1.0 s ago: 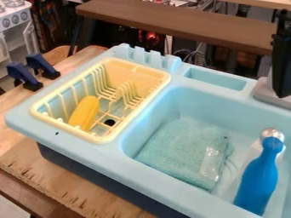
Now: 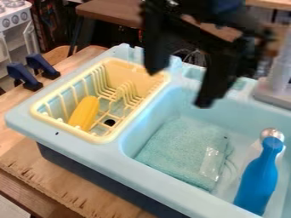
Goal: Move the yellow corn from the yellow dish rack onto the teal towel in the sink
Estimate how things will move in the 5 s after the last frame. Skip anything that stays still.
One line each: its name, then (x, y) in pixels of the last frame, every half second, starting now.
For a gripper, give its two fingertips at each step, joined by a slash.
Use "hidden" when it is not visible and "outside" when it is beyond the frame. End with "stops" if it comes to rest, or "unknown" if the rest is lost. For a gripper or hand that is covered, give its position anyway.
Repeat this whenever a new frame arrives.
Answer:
yellow corn: (84, 114) (84, 114) (84, 114) (84, 114) (84, 114) (84, 114) (83, 114) (84, 114) (93, 116) (114, 84) (162, 53)
black robot gripper: (153, 73)/(203, 106) (90, 71)/(135, 96) (55, 77)/(98, 95) (65, 87)/(99, 103) (65, 94)/(97, 108) (65, 105)/(97, 119) (58, 110)/(89, 124) (66, 115)/(96, 128) (83, 114)/(105, 125) (103, 79)/(127, 92) (151, 51)/(177, 63)

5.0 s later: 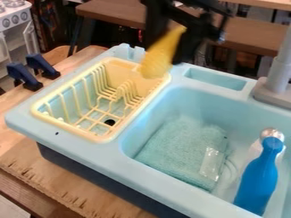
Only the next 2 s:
yellow corn: (162, 53) (193, 111) (201, 140) (194, 152) (200, 153)
black robot gripper: (151, 51)/(177, 63) (182, 105)/(208, 119) (191, 134)/(216, 148) (182, 146)/(208, 160) (188, 137)/(220, 156)

